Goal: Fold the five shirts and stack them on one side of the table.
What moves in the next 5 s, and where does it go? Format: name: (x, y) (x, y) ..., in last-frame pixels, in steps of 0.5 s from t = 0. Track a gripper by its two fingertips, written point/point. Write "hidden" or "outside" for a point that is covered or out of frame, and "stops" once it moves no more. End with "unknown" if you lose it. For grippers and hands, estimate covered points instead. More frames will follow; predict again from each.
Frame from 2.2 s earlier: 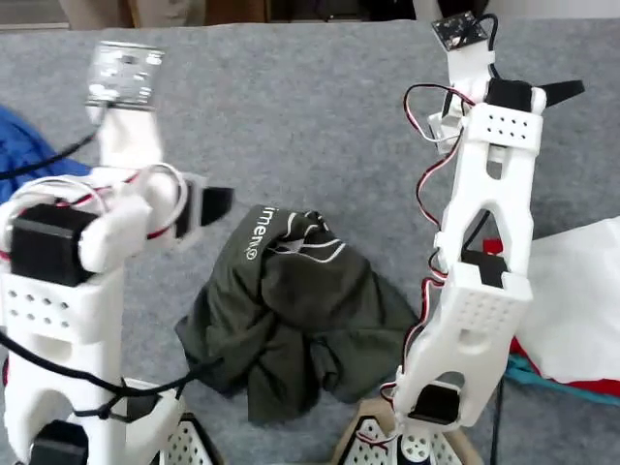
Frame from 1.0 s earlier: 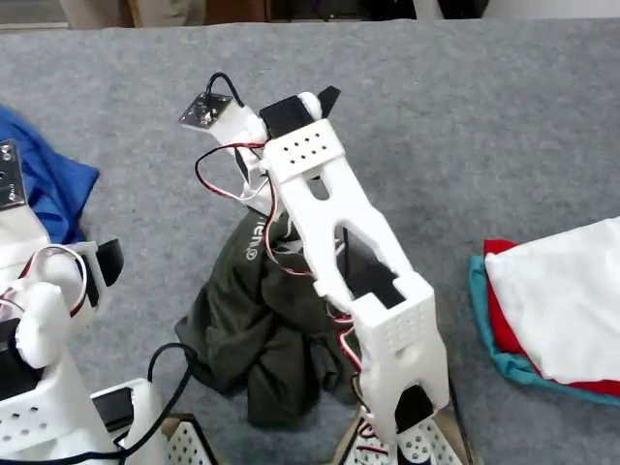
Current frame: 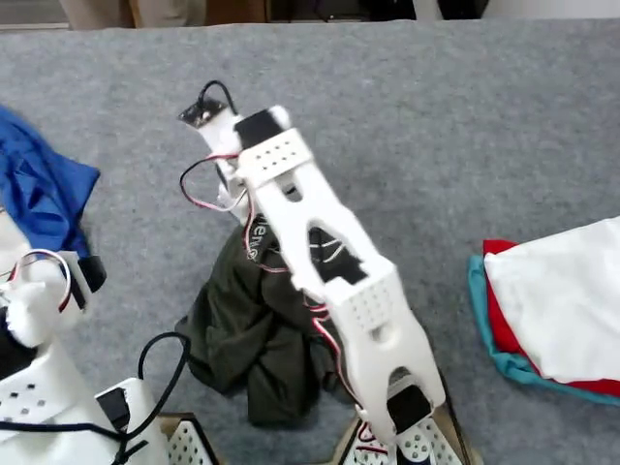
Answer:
dark green printed T-shirt: (294, 315) (294, 300) (294, 286) (294, 271) (294, 271) (293, 271) (276, 238) (249, 182) (233, 150) (235, 154) (241, 203)
left gripper: (58, 295)/(100, 258) (71, 294)/(117, 255) (84, 292)/(133, 253) (97, 291)/(150, 250) (146, 280)/(192, 253) (175, 288)/(205, 280) (146, 252)/(164, 251) (91, 191)/(104, 189) (60, 151)/(70, 148) (65, 142)/(75, 139) (88, 223)/(97, 220)
right gripper: (263, 231)/(276, 221) (272, 175)/(295, 163) (280, 119)/(315, 105) (289, 63)/(334, 46) (313, 152)/(354, 133) (329, 205)/(353, 193) (321, 173)/(334, 167) (313, 102)/(325, 97) (309, 60)/(321, 54) (311, 60)/(323, 54) (310, 142)/(322, 136)

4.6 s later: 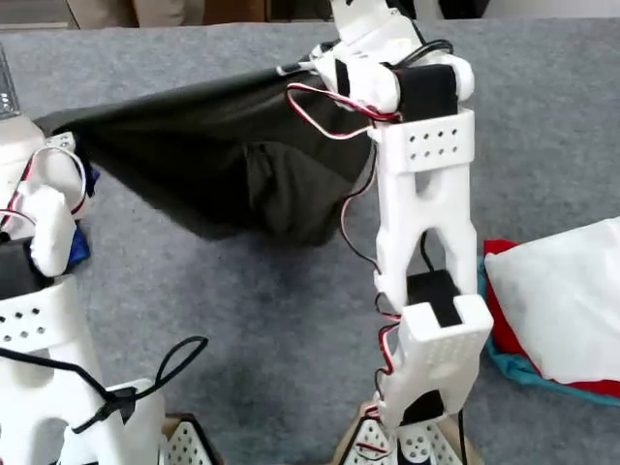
dark green printed T-shirt: (235, 155) (242, 215) (233, 229) (224, 243) (219, 252) (219, 252) (219, 252) (219, 252) (218, 249) (215, 242) (206, 234)
left gripper: (66, 140)/(76, 138) (93, 244)/(103, 240) (130, 227)/(155, 214) (167, 209)/(208, 188) (192, 195)/(240, 171) (200, 184)/(243, 169) (208, 174)/(246, 167) (222, 173)/(244, 169) (218, 164)/(230, 162) (188, 141)/(199, 139) (149, 133)/(160, 130)
right gripper: (312, 60)/(324, 54) (310, 163)/(322, 157) (343, 160)/(362, 152) (376, 157)/(402, 148) (395, 153)/(425, 144) (394, 149)/(423, 141) (392, 145)/(421, 138) (392, 145)/(421, 138) (390, 148)/(419, 140) (386, 153)/(415, 145) (372, 154)/(403, 144)

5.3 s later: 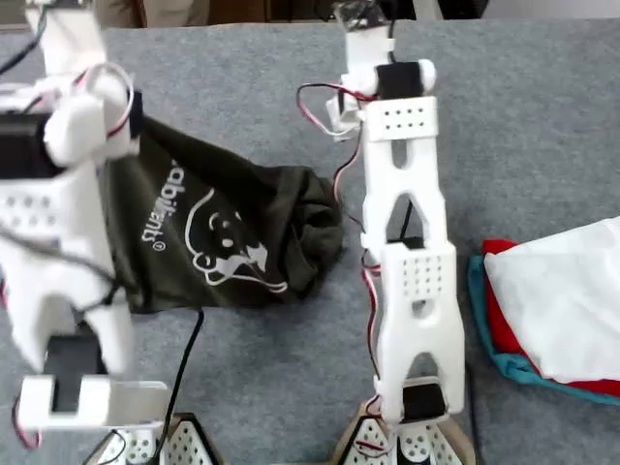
dark green printed T-shirt: (201, 230) (201, 250) (205, 258) (232, 230) (258, 210) (251, 259) (250, 279) (251, 280) (249, 283) (247, 286) (245, 286)
left gripper: (126, 128)/(138, 124) (126, 218)/(138, 213) (134, 238)/(144, 234) (133, 234)/(144, 230) (127, 227)/(137, 223) (107, 250)/(117, 246) (108, 282)/(118, 278) (106, 287)/(115, 283) (91, 280)/(100, 276) (76, 274)/(85, 269) (76, 274)/(85, 269)
right gripper: (363, 155)/(395, 143) (289, 189)/(322, 172) (283, 201)/(294, 196) (326, 127)/(337, 122) (365, 99)/(377, 95) (357, 265)/(369, 259) (350, 305)/(365, 297) (371, 293)/(404, 277) (377, 296)/(411, 283) (384, 298)/(418, 289) (356, 289)/(392, 275)

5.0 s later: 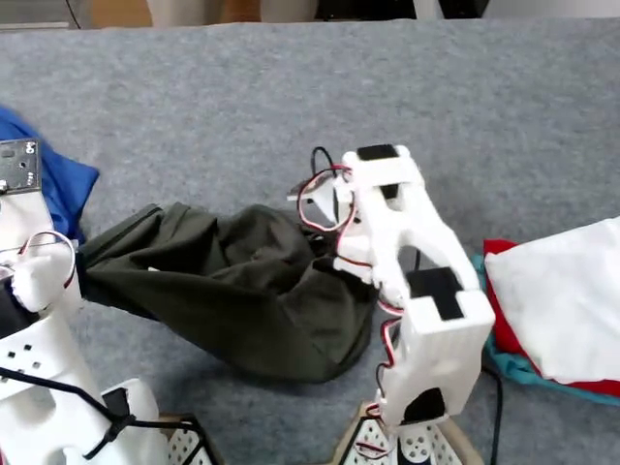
dark green printed T-shirt: (245, 286) (243, 285) (243, 285) (259, 256) (285, 208) (307, 207) (326, 238) (298, 220) (270, 203) (270, 202) (267, 217)
left gripper: (76, 274)/(85, 269) (76, 274)/(85, 269) (76, 274)/(85, 269) (63, 261)/(74, 256) (43, 239)/(54, 234) (24, 233)/(35, 229) (7, 238)/(15, 236) (18, 169)/(28, 167) (96, 138)/(105, 134) (119, 131)/(129, 127) (108, 147)/(117, 143)
right gripper: (356, 289)/(392, 275) (353, 277)/(386, 265) (355, 272)/(372, 265) (394, 204)/(406, 199) (456, 94)/(470, 90) (519, 60)/(533, 56) (581, 76)/(594, 71) (529, 12)/(543, 10) (377, 19)/(388, 16) (367, 20)/(378, 16) (376, 65)/(387, 62)

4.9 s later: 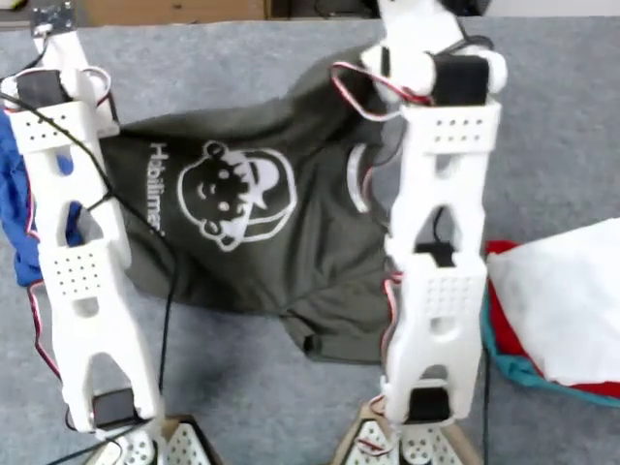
dark green printed T-shirt: (267, 213) (267, 234) (267, 247) (268, 252) (268, 257) (268, 257) (268, 257) (268, 257) (264, 252) (264, 248) (263, 243)
left gripper: (108, 138)/(118, 134) (106, 185)/(116, 181) (111, 222)/(121, 218) (107, 236)/(118, 232) (105, 244)/(119, 239) (108, 224)/(140, 213) (111, 203)/(160, 187) (124, 223)/(172, 208) (128, 213)/(139, 209) (122, 203)/(145, 195) (117, 194)/(150, 181)
right gripper: (376, 54)/(387, 50) (379, 122)/(390, 118) (391, 226)/(403, 222) (398, 278)/(410, 273) (403, 309)/(419, 303) (402, 254)/(430, 246) (402, 199)/(441, 189) (351, 199)/(386, 189) (362, 189)/(374, 185) (377, 176)/(396, 170) (392, 163)/(418, 155)

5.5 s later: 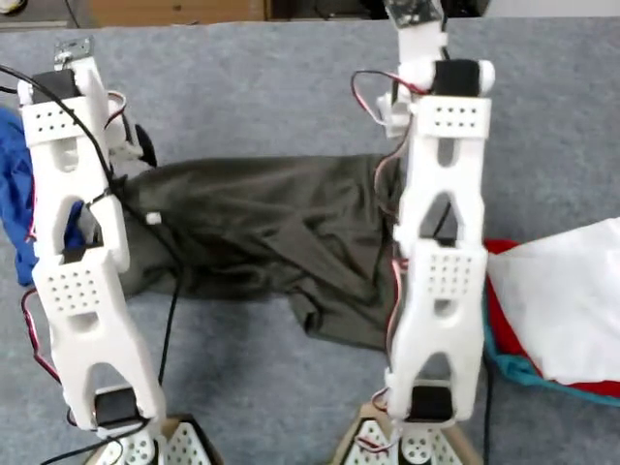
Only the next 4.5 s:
left gripper: (111, 184)/(155, 167) (87, 229)/(131, 208) (77, 266)/(119, 242) (87, 288)/(125, 266) (89, 293)/(126, 271) stops
right gripper: (407, 150)/(441, 140) (341, 205)/(376, 183) (301, 234)/(335, 206) (299, 226)/(330, 200) (298, 235)/(329, 208) (281, 246)/(315, 220) (287, 240)/(321, 217) (288, 241)/(324, 218) (288, 242)/(322, 220) (289, 241)/(305, 231)

